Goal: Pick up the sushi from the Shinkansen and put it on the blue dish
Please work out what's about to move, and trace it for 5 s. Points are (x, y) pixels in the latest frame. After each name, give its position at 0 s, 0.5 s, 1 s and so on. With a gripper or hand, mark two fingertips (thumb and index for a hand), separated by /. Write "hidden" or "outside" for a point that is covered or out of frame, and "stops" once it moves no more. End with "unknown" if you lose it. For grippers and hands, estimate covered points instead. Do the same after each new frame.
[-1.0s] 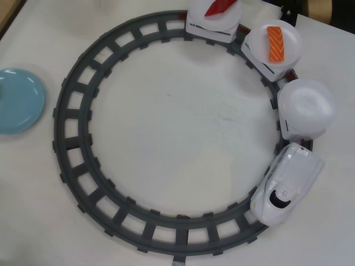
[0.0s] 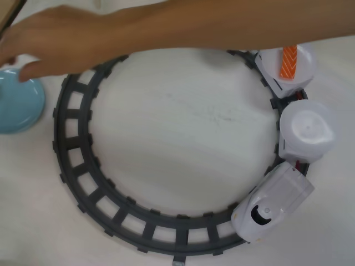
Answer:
yellow egg sushi: hidden (220, 116) (291, 149) (305, 165) (300, 176) (294, 186) (285, 196) (277, 204) (267, 213) (256, 219) (244, 225)
orange salmon sushi: (288, 60) hidden (300, 81) (302, 89) (304, 99) (306, 110) (306, 120) (306, 131) (304, 141) (302, 152) (297, 162)
red tuna sushi: hidden (254, 19) (260, 24) (269, 30) (277, 38) (285, 46) (291, 54) (297, 64) (303, 74) (307, 85) (310, 95)
white toy Shinkansen locomotive: (272, 203) (263, 210) (253, 216) (242, 222) (231, 227) (219, 231) (206, 233) (193, 234) (180, 234) (167, 233) (154, 231)
train car with white plate: (306, 130) (306, 140) (304, 151) (300, 161) (296, 172) (290, 181) (283, 191) (276, 200) (267, 208) (257, 215) (247, 220)
train car with white plate: (286, 66) (293, 75) (298, 84) (301, 93) (304, 102) (306, 112) (307, 124) (307, 134) (306, 145) (303, 156) (299, 165)
train car with white plate: hidden (246, 27) (252, 31) (261, 38) (268, 45) (276, 52) (282, 60) (289, 69) (294, 78) (299, 88) (303, 97)
white robot gripper: outside outside outside outside outside outside outside (60, 171)/(59, 202) (93, 202)/(91, 235) (124, 221)/(120, 255) (143, 223)/(137, 257)
human hand: (21, 79)/(0, 71) (200, 103)/(175, 92) (301, 161)/(277, 143) outside outside outside outside outside outside outside outside

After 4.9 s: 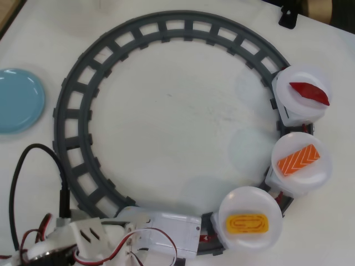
yellow egg sushi: (247, 224) (234, 228) (222, 232) (209, 235) (199, 236) (188, 238) (165, 207) (112, 137) (25, 111) (3, 107) (2, 105)
orange salmon sushi: (298, 160) (293, 170) (287, 179) (281, 187) (273, 194) (266, 201) (258, 208) (247, 214) (236, 219) (224, 223) (212, 225)
red tuna sushi: (310, 93) (312, 105) (313, 116) (313, 126) (312, 136) (310, 146) (308, 156) (305, 167) (299, 178) (293, 187) (284, 197)
white toy Shinkansen locomotive: (157, 232) (144, 228) (132, 223) (122, 217) (113, 210) (105, 203) (98, 197) (93, 190) (87, 181) (81, 171) (78, 161)
train car with white plate: (249, 219) (238, 224) (226, 228) (214, 231) (203, 232) (192, 233) (180, 233) (167, 232) (154, 230) (142, 225) (131, 219)
train car with white plate: (300, 163) (295, 174) (289, 183) (282, 192) (275, 199) (268, 205) (260, 212) (250, 218) (238, 224) (227, 227) (214, 229)
train car with white plate: (302, 95) (305, 105) (307, 115) (308, 126) (307, 135) (306, 144) (304, 153) (301, 164) (296, 174) (289, 183) (282, 192)
white robot gripper: (139, 225)/(133, 258) (160, 217)/(153, 250) (180, 214)/(172, 247) (191, 220)/(182, 250) (189, 223)/(181, 249) (187, 226)/(180, 248) (167, 196)/(162, 216) (107, 128)/(108, 147) (17, 103)/(23, 122) (0, 100)/(6, 120) outside

